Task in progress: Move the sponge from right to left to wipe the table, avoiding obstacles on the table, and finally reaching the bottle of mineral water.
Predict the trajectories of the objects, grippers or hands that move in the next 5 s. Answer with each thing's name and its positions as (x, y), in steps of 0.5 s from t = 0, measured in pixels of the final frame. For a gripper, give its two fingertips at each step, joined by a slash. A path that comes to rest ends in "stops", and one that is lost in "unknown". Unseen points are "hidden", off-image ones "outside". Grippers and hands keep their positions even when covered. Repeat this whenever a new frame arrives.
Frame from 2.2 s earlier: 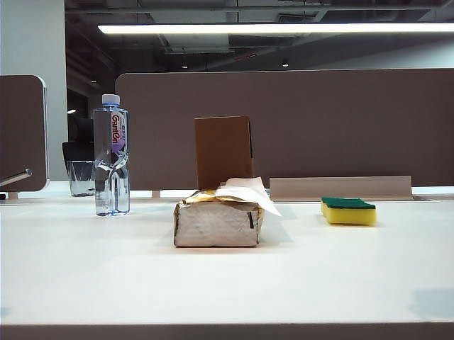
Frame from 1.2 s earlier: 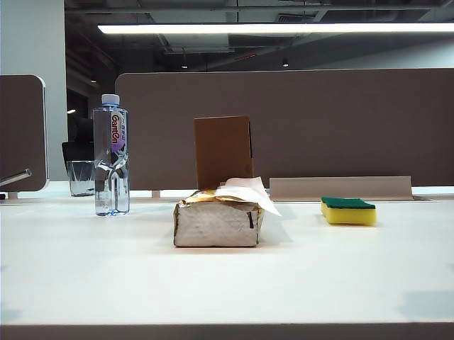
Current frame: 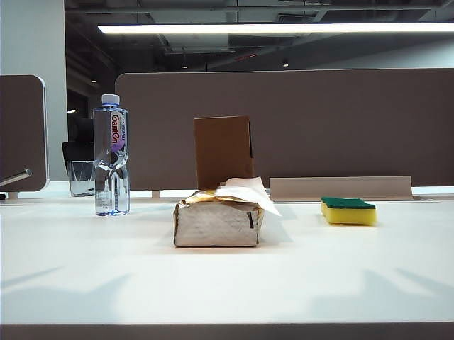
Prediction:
yellow and green sponge: (348, 211) (348, 211) (348, 211) (348, 211) (348, 211) (349, 211) (347, 209) (348, 209) (358, 211) (377, 217) (405, 226)
robot's right gripper: outside outside (398, 52)/(432, 71) (356, 135)/(390, 155) (342, 171)/(380, 192) (334, 200)/(373, 218) (351, 217)/(352, 218) (356, 221)/(357, 221) (367, 221)/(369, 222) (383, 229)/(385, 230) (412, 240)/(414, 240)

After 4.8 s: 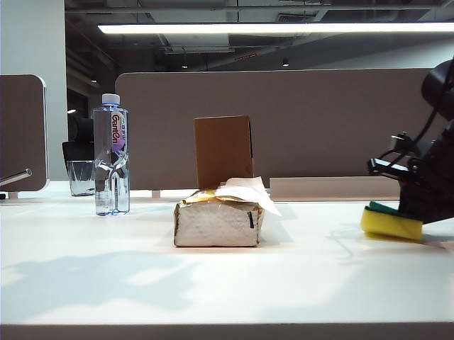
yellow and green sponge: (392, 222) (426, 233) (453, 243) (453, 254) (446, 257) (386, 257) (312, 257) (218, 256) (190, 259) (181, 261) (185, 262)
robot's right gripper: (401, 236)/(402, 236) (433, 246)/(435, 247) outside outside outside (406, 268)/(408, 268) (316, 272)/(318, 273) (226, 272)/(228, 272) (206, 271)/(208, 271) (191, 257)/(225, 270) (212, 239)/(259, 258)

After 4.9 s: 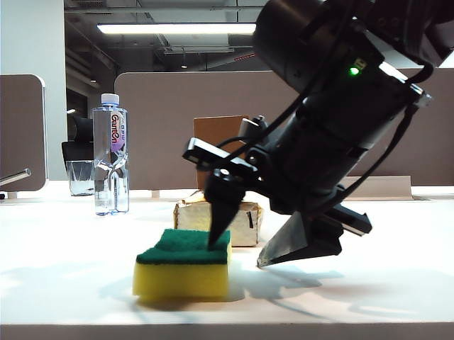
yellow and green sponge: (183, 262) (190, 263) stops
robot's left gripper: outside outside outside outside outside outside outside outside outside (3, 60)/outside (58, 110)/(102, 45)
robot's right gripper: (207, 243)/(255, 262) (197, 190)/(240, 211) (236, 138)/(275, 156) (344, 105)/(380, 117) (419, 77)/outside outside outside outside outside stops

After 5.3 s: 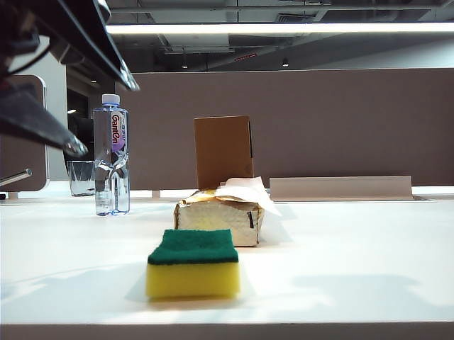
yellow and green sponge: (193, 263) (193, 263) (195, 263) (200, 263) (197, 262) (180, 262) (134, 260) (62, 260) (17, 260) (0, 257) (0, 254)
robot's left gripper: (90, 151)/(137, 88) (118, 208)/(170, 154) (157, 275)/(213, 230) (178, 274)/(215, 245) (191, 273)/(194, 270) (173, 279)/(176, 277) (123, 277)/(126, 276) (49, 280)/(52, 278) outside outside outside

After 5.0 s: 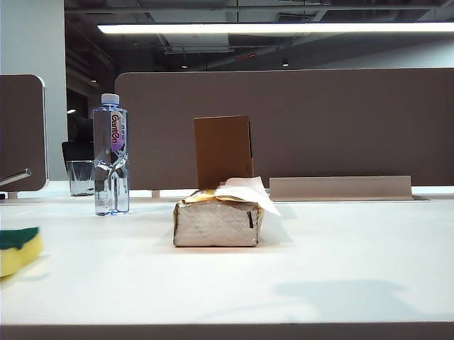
yellow and green sponge: (0, 254) (5, 245) (30, 236) (48, 228) (63, 224) (76, 220) (83, 217) (87, 216) (86, 212) (82, 199) (78, 196)
robot's left gripper: outside outside (26, 249)/(29, 248) (42, 233)/(44, 232) (58, 234)/(60, 233) (74, 227)/(76, 226) (76, 226)/(78, 225) (71, 226)/(87, 216) (67, 217)/(85, 206) (63, 196)/(86, 183) (75, 180)/(75, 180)

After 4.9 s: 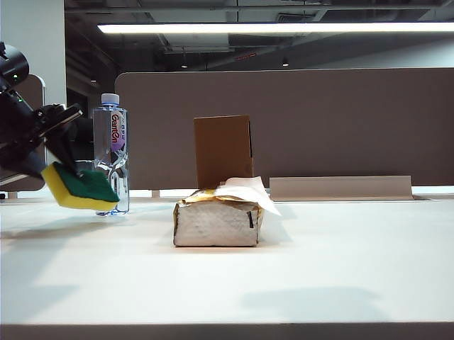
yellow and green sponge: (80, 188) (74, 217) (70, 218) stops
robot's left gripper: (66, 188)/(86, 176) (62, 187)/(88, 172) (58, 186)/(91, 168) (59, 132)/(89, 116) (40, 40)/(70, 26) outside outside outside outside outside outside

